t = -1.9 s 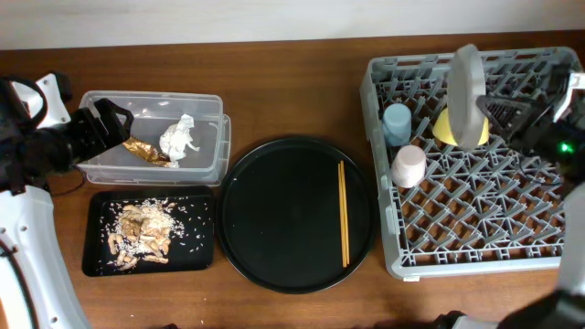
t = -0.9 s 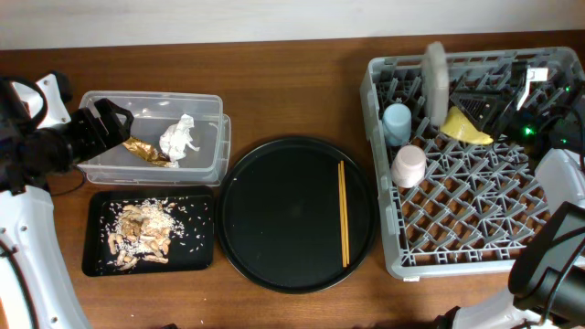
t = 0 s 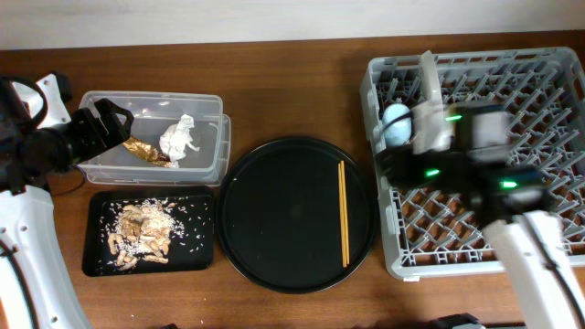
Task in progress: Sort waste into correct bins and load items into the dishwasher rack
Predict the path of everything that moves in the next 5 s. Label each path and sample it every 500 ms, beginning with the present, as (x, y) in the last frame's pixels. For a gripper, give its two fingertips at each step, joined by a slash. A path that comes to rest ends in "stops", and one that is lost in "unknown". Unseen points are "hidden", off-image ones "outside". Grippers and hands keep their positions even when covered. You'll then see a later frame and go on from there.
wooden chopstick: (342, 215) (343, 214) (344, 213) (322, 215) (322, 215) (333, 209) (385, 192) (441, 192) (433, 193) (426, 195) (426, 195)
robot's right gripper: (377, 158)/(398, 156) (328, 216)/(349, 210) (331, 221)/(341, 219) (331, 211)/(342, 209) (314, 209)/(325, 207) (322, 210)/(322, 210) (424, 178)/(425, 178) (438, 187)/(439, 187) (432, 179)/(438, 179) (373, 177)/(386, 178) (340, 194)/(355, 191)

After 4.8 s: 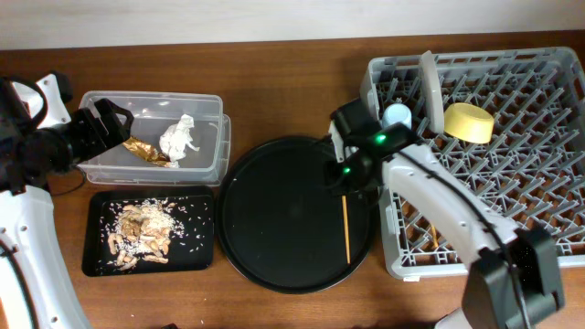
wooden chopstick: (345, 212) (345, 212) (400, 191) (423, 184) stops
robot's left gripper: (90, 139)/(132, 115) (90, 139)/(132, 115) (90, 138)/(132, 115) (90, 139)/(132, 115) (90, 139)/(132, 115) (90, 139)/(132, 115) (90, 139)/(132, 115) (90, 139)/(132, 115) (90, 139)/(132, 115) (101, 134)/(150, 117) (152, 196)/(204, 202)
robot's right gripper: (330, 186)/(347, 182) (339, 195)/(350, 194) (358, 164)/(358, 164) (429, 152)/(430, 152) (385, 147)/(412, 147) (367, 143)/(400, 146) (479, 223)/(561, 199) (408, 194)/(460, 185) (404, 203)/(452, 195) stops

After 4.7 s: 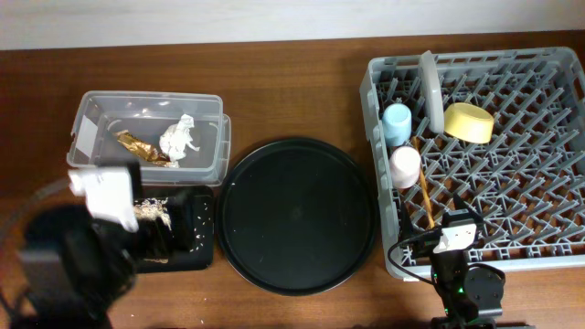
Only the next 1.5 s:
robot's left gripper: (131, 187)/(190, 186) (160, 199)/(210, 206) (162, 208)/(209, 210) (162, 208)/(209, 210)

